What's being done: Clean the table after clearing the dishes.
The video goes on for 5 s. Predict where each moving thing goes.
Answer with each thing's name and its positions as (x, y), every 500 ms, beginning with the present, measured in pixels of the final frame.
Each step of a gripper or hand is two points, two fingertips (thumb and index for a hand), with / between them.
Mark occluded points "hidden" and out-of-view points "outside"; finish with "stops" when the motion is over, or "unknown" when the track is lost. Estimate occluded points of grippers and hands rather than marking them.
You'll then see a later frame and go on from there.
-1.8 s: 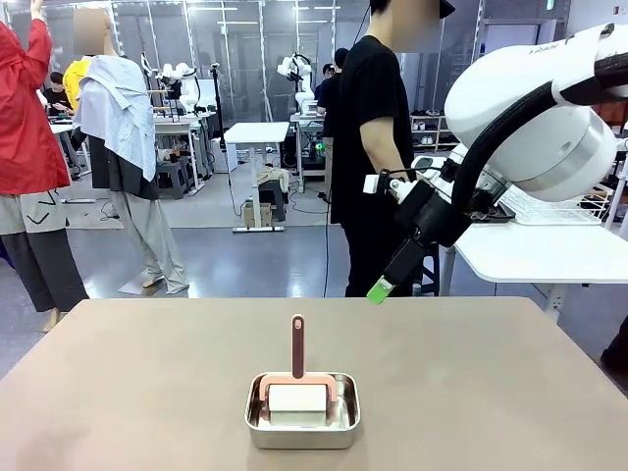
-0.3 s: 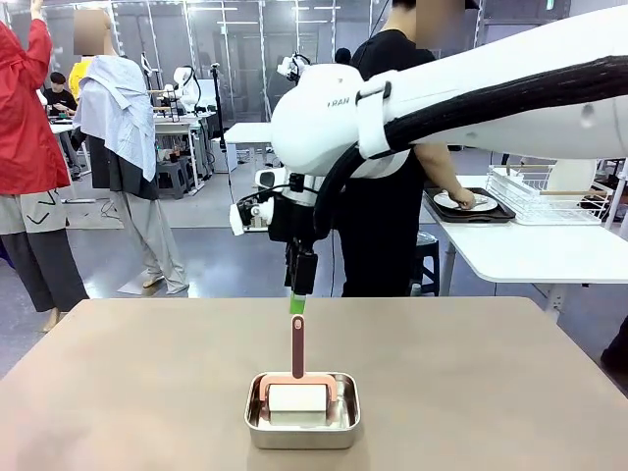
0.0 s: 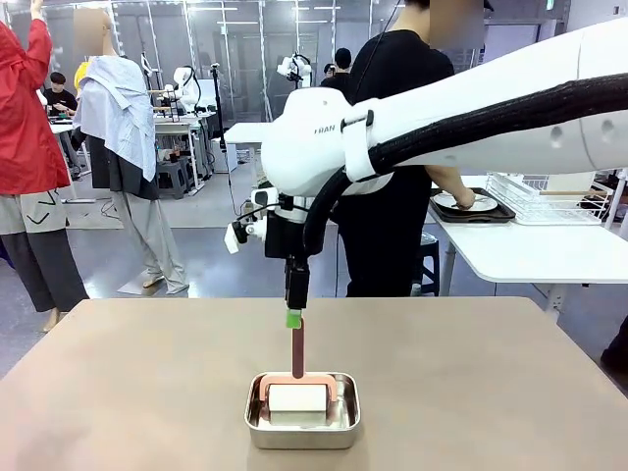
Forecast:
pink lint roller: (298, 373) (298, 373) (298, 373) (298, 373) (298, 373) (298, 373) (314, 325) (357, 290) (378, 325) (387, 333) (401, 345)
metal fork: (469, 199) (469, 199) hidden hidden hidden hidden (469, 199) (469, 199) hidden hidden (451, 171)
metal knife: (471, 204) hidden hidden hidden hidden hidden (504, 153) (506, 168) hidden hidden (507, 171)
human hand on the left: (472, 200)/(467, 208) outside outside outside outside outside (505, 146)/(508, 154) (498, 162)/(498, 170) (467, 195)/(464, 203) (466, 191)/(462, 198) (455, 169)/(451, 176)
robot's right gripper: (292, 301)/(291, 326) (294, 311)/(292, 336) (297, 322)/(296, 347) (299, 334)/(297, 358) (298, 344)/(296, 356) (299, 355)/(299, 355) (300, 335)/(299, 341) (387, 269)/(380, 271) (400, 312)/(392, 307) (406, 315)/(398, 311) (420, 335)/(413, 328)

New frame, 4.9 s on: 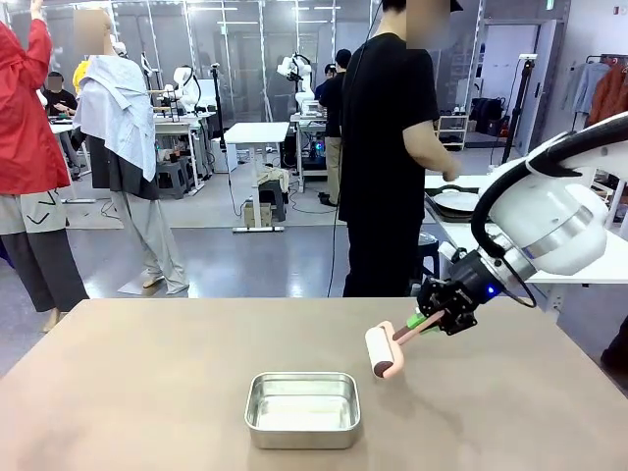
pink lint roller: (398, 344) (412, 348) (426, 352) (469, 349) (508, 346) (528, 334) (536, 315) (539, 303) (540, 304) (540, 304) (476, 268)
white plate: (465, 201) (465, 201) (465, 201) (465, 201) (465, 201) (465, 201) (465, 201) (465, 201) (465, 201) (465, 201) (455, 190)
metal fork: (451, 174) (448, 159) (445, 143) (450, 139) (448, 138) (478, 128) (514, 135) (521, 163) stops
dark gray dishcloth: hidden hidden (444, 144) (448, 144) (448, 142) (439, 145) (432, 153) (435, 160) (437, 165) (442, 166) (446, 156)
human hand on the left: (456, 172)/(451, 180) (451, 157)/(449, 164) (445, 141)/(447, 148) (448, 137)/(451, 144) (445, 136)/(448, 144) (474, 127)/(477, 133) (514, 131)/(516, 139) (526, 151)/(527, 161) (510, 169)/(507, 181) (477, 203)/(471, 213) (465, 185)/(459, 193)
robot's right gripper: (418, 331)/(411, 325) (416, 345)/(409, 338) (442, 347)/(436, 340) (493, 339)/(486, 333) (532, 331)/(523, 326) (556, 323)/(546, 319) (559, 286)/(549, 283) (564, 284)/(554, 280) (563, 284)/(553, 280) (564, 284)/(553, 281) (493, 246)/(484, 246)

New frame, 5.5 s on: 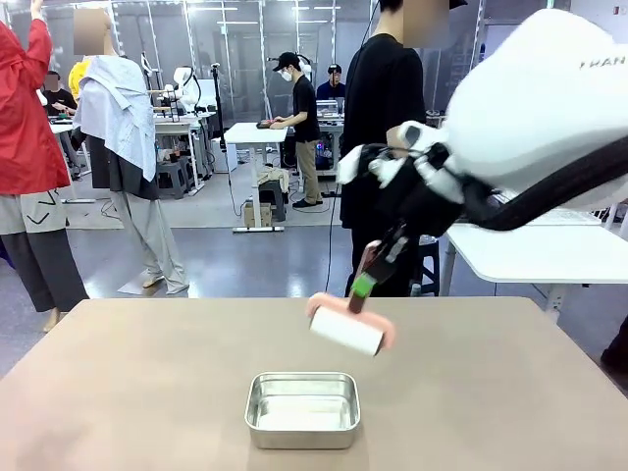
pink lint roller: (354, 309) (320, 327) (313, 345) (306, 364) (303, 369) (301, 375) (301, 379) (302, 376) stops
robot's right gripper: (374, 277)/(369, 284) (322, 302)/(319, 312) (335, 305)/(332, 315) (310, 344)/(308, 354) (300, 346)/(298, 354) (300, 355)/(297, 363) (302, 353)/(298, 369) (302, 347)/(296, 371) (306, 328)/(298, 360) stops

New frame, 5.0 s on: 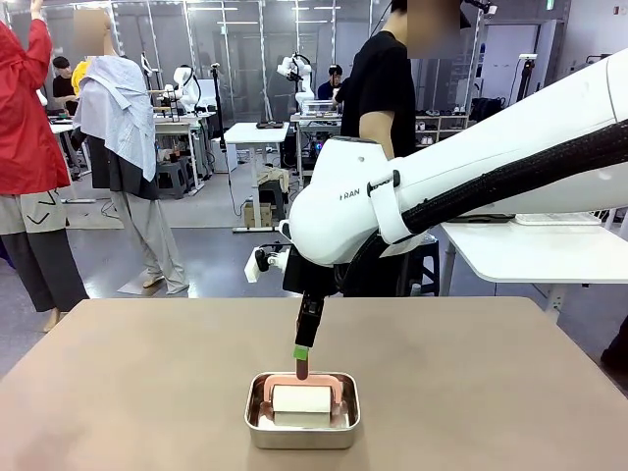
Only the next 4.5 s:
human hand on the left: outside outside (427, 219)/(422, 230) (377, 227)/(372, 235) (327, 235)/(321, 241) (299, 245)/(293, 251) (276, 255)/(270, 261) (263, 267)/(258, 273) (258, 274)/(254, 280) (248, 278)/(244, 285)
human hand on the right: outside outside outside outside (394, 229)/(397, 234) (379, 242)/(383, 248) (362, 259)/(365, 266) (353, 275)/(357, 284) (351, 281)/(354, 289) (343, 284)/(346, 292)
robot's right gripper: (307, 326)/(299, 358) (311, 316)/(300, 345) (419, 249)/(402, 237) (617, 288)/(612, 245) outside outside stops

